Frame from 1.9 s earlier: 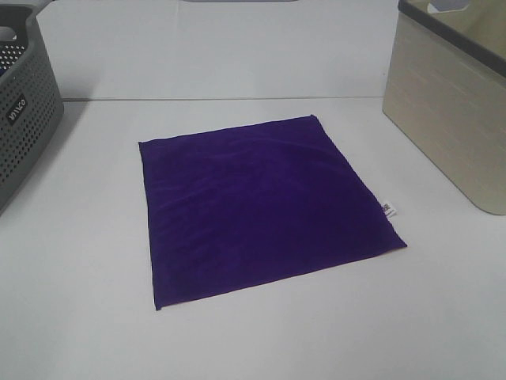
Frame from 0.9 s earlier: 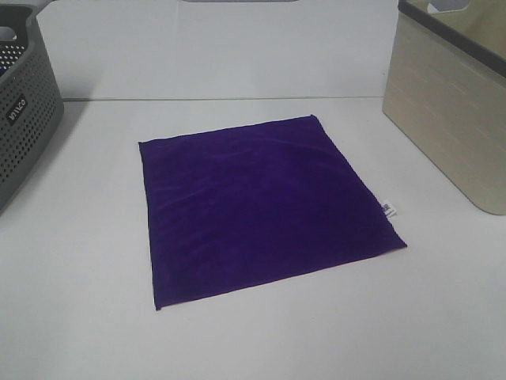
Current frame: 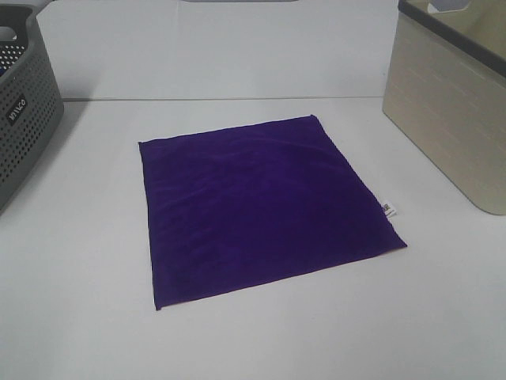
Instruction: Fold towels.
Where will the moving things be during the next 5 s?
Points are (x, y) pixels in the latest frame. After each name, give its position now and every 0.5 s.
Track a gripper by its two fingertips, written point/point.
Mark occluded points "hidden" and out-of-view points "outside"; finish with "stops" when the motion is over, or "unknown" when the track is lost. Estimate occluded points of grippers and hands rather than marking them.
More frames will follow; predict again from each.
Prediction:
left gripper: outside outside outside outside outside (67, 254)/(15, 289) (123, 243)/(80, 279) (131, 255)/(86, 286) (146, 251)/(99, 283) (147, 248)/(98, 284) (165, 244)/(117, 282)
right gripper: outside outside outside outside outside (380, 174)/(411, 192) (377, 192)/(409, 203) (376, 203)/(410, 213) (376, 203)/(410, 212) (377, 205)/(412, 215) (374, 208)/(409, 217)

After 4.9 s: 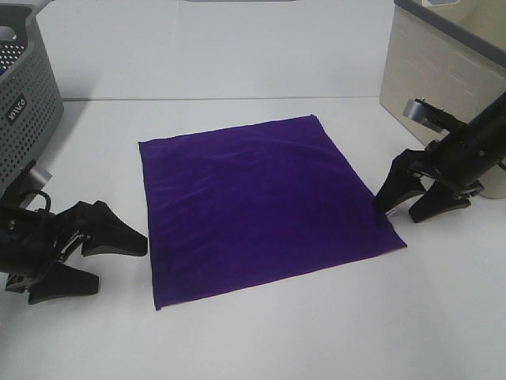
purple towel: (259, 209) (260, 208) (257, 209) (254, 209) (251, 191) (247, 173) (244, 157) (244, 160) stops
left gripper: (147, 246)/(98, 285) (208, 239)/(165, 275) (204, 253)/(180, 273) (199, 264)/(193, 268) (195, 218)/(189, 222) (190, 173)/(185, 175) (186, 134)/(178, 136) (184, 145)/(155, 141) (180, 154)/(135, 147) (166, 154)/(125, 161) (158, 154)/(121, 172)
right gripper: (379, 207)/(414, 217) (359, 214)/(395, 219) (342, 232)/(362, 235) (326, 246)/(331, 247) (317, 203)/(322, 204) (308, 159)/(313, 160) (300, 123)/(307, 124) (301, 132)/(324, 131) (304, 137)/(341, 135) (320, 119)/(362, 116) (333, 104)/(380, 100)

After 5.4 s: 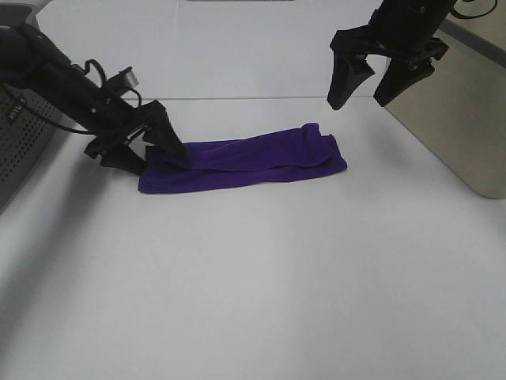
purple towel: (245, 161) (260, 161) (260, 160) (259, 159) (259, 158) (264, 158) stops
left gripper: (184, 154)/(145, 170) (203, 166)/(193, 170) (236, 158)/(222, 161) (275, 147)/(252, 152) (317, 132)/(281, 138) (295, 88)/(255, 96) (210, 11)/(171, 17) outside outside outside outside
right gripper: (334, 106)/(380, 102) (335, 107)/(381, 104) (339, 79)/(389, 79) (345, 49)/(397, 51) (349, 22)/(405, 27) (350, 20)/(406, 25) (361, 20)/(419, 22) outside outside outside outside

